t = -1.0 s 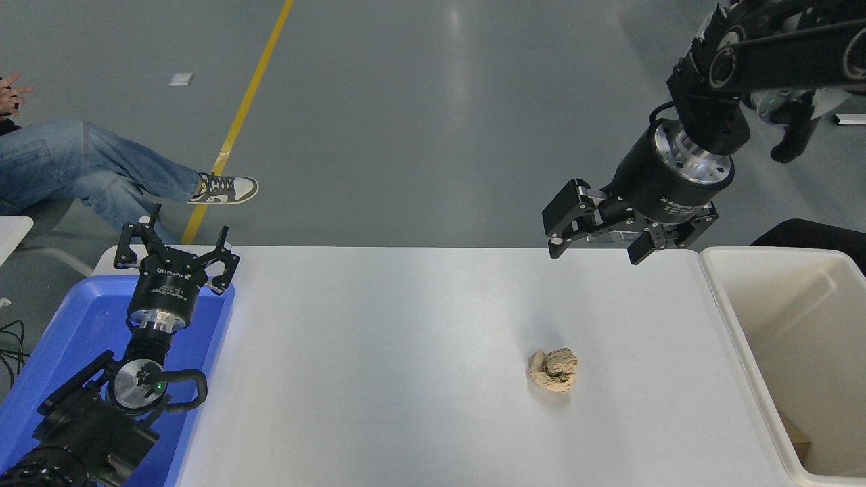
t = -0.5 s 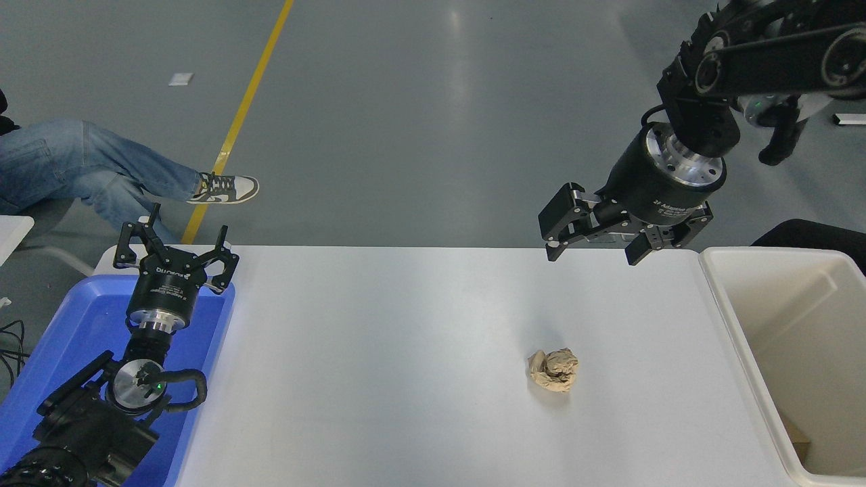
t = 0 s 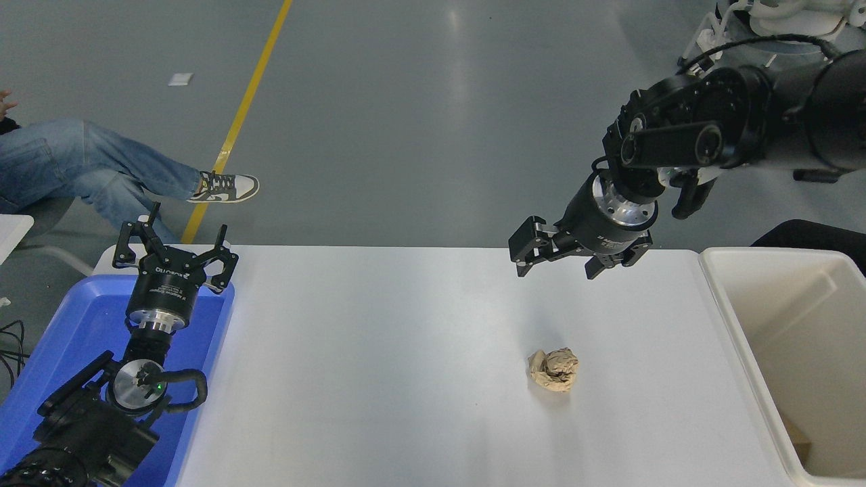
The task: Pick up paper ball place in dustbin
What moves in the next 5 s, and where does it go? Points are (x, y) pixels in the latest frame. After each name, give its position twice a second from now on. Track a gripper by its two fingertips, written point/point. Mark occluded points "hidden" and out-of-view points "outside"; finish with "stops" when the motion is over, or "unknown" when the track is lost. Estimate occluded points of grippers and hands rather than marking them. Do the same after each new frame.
crumpled brown paper ball: (553, 369) (553, 369) (553, 369) (558, 368) (588, 324) (621, 273) (700, 236) (835, 223) hidden (813, 371) hidden
robot's right gripper: (528, 268)/(592, 271) (522, 326)/(576, 329) (533, 359)/(583, 361) (562, 366)/(562, 366) (573, 324)/(573, 324) (630, 255)/(630, 255) (685, 227)/(685, 227) (864, 229)/(864, 229) outside (792, 355)/(855, 377) (783, 343)/(846, 363)

